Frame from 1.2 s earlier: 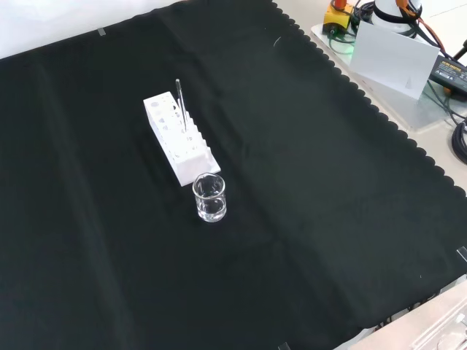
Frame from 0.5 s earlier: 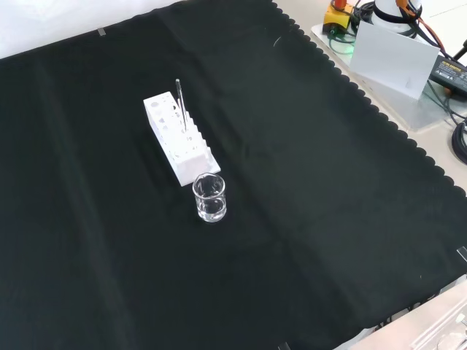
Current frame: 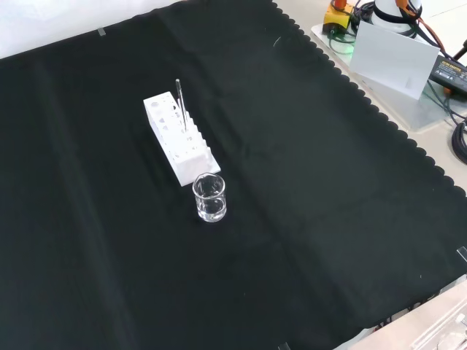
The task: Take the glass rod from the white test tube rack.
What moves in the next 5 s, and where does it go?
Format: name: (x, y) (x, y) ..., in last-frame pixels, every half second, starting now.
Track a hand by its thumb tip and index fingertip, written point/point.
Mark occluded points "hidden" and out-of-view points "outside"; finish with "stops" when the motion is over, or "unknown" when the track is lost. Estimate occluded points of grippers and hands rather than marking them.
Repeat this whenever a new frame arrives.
white five-fingered robot hand: outside outside outside (226, 7)/(162, 0) (217, 17)/(154, 4) (206, 32)/(146, 17) (199, 50)/(141, 39) (195, 73)/(140, 65) (195, 84)/(144, 79) (197, 87)/(149, 84) (195, 89)/(154, 89)

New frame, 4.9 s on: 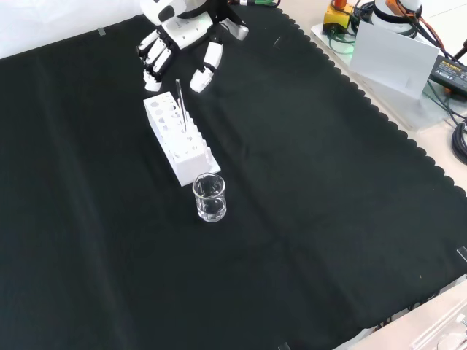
clear glass rod: (184, 119) (184, 119) (184, 119) (186, 119) (188, 117) (190, 111) (192, 106) (196, 98) (204, 88) (214, 79) (223, 73)
white five-fingered robot hand: (195, 89)/(153, 88) (193, 90)/(159, 91) (192, 91)/(163, 93) (190, 91)/(173, 91) (190, 88)/(181, 87) (196, 81)/(186, 80) (201, 75)/(192, 73) (208, 65)/(199, 63) (217, 53)/(208, 50) (229, 41)/(219, 38) (239, 34)/(230, 31)

